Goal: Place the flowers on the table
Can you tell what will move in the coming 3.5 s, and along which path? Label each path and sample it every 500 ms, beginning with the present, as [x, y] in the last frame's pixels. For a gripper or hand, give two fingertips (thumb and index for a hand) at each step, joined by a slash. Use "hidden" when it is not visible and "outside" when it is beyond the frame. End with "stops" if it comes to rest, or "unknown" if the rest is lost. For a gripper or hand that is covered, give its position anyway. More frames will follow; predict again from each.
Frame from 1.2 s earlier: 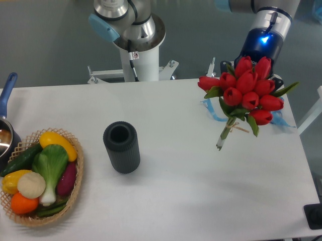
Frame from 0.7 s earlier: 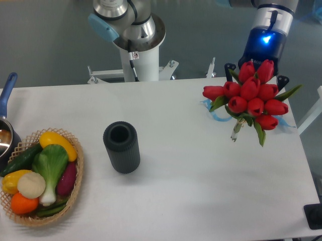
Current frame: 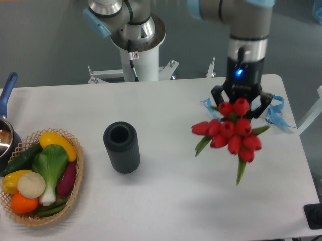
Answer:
red tulip bouquet: [231, 132] [223, 153] [216, 172] [213, 181] [212, 184] stops
dark ribbed cylindrical vase: [122, 147] [122, 147] [122, 147] [122, 147] [122, 147] [122, 147] [122, 153] [122, 159]
human hand: outside outside outside outside outside [103, 173]/[142, 155] [106, 175]/[141, 156] [110, 177]/[141, 158]
gripper: [245, 127]/[231, 124] [237, 148]/[226, 143] [230, 166]/[220, 161] [228, 172]/[218, 165] [243, 169]/[217, 155] [272, 139]/[244, 124] [290, 101]/[265, 84] [303, 75]/[280, 59]

